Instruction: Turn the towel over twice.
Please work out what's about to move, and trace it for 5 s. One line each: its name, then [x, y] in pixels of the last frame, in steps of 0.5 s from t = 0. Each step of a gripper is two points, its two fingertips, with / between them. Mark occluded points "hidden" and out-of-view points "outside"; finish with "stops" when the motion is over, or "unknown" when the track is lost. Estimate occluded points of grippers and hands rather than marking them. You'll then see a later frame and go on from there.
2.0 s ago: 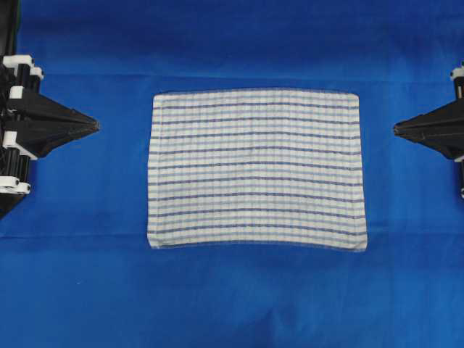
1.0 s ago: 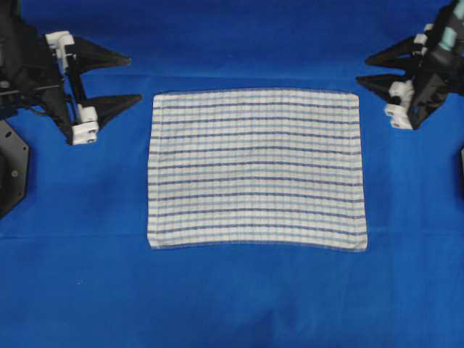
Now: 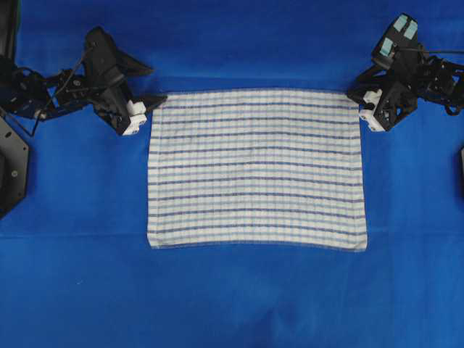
blue-striped white towel: [256, 168] [256, 165] [256, 147] [261, 73] [264, 24] [267, 12] [264, 50] [257, 113] [251, 147] stops
robot's left gripper: [151, 69]/[167, 98] [158, 86]/[160, 90] [152, 71]/[155, 75] [148, 0]/[151, 5] outside outside [153, 91]/[154, 97] [152, 185]/[153, 189] [152, 224]/[152, 228] [153, 220]/[153, 230] [151, 180]/[146, 224]
robot's right gripper: [347, 102]/[364, 76] [353, 95]/[359, 85] [357, 70]/[364, 61] [378, 4]/outside outside outside [378, 92]/[384, 82] [363, 183]/[366, 173] [350, 224]/[353, 213] [348, 226]/[351, 213] [356, 212]/[359, 167]

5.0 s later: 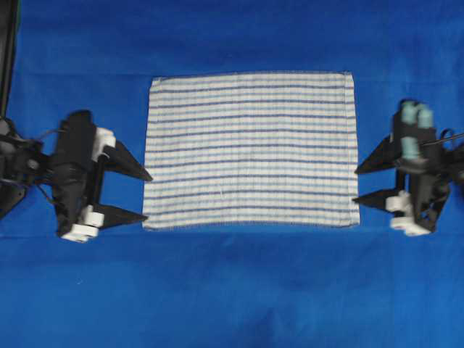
blue-striped white towel: [251, 150] [251, 150] [251, 150] [251, 150] [251, 150] [251, 150] [251, 149] [246, 99] [241, 47] [239, 7] [249, 48]
robot's left gripper: [151, 179]/[145, 224] [107, 120]/[102, 171] [96, 107]/[94, 158] [126, 69]/[137, 111] [147, 57]/[163, 91] [155, 60]/[171, 91] [161, 77]/[163, 80] [159, 55]/[161, 58] outside outside outside
robot's right gripper: [356, 212]/[360, 166] [397, 149]/[402, 95] [396, 141]/[402, 89] [372, 96]/[391, 54] [349, 87]/[370, 53] [339, 91]/[358, 60] [346, 83]/[352, 73] [352, 54]/[359, 43] outside outside outside

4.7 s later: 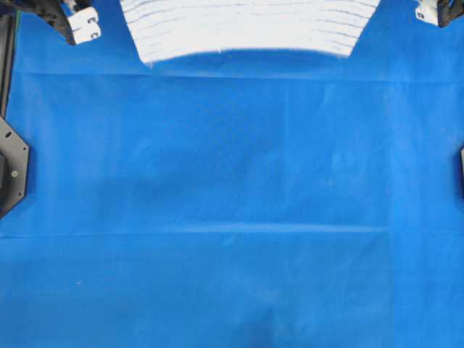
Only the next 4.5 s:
blue-striped white towel: [248, 16] [250, 76] [251, 129] [249, 156] [247, 164] stops
robot's left gripper: outside [156, 51]/[157, 56] [156, 169]/[156, 173] [159, 232]/[158, 236] [155, 237]/[155, 241] [155, 214]/[149, 252] [154, 177]/[145, 221] [118, 119]/[114, 167] [106, 115]/[104, 162] [83, 108]/[81, 157]
robot's right gripper: outside [381, 60]/[391, 47] [365, 173]/[373, 161] [353, 226]/[360, 215] [347, 234]/[354, 222] [327, 241]/[348, 201] [339, 194]/[356, 144] [398, 142]/[415, 87] [401, 141]/[418, 89] [412, 132]/[430, 78]

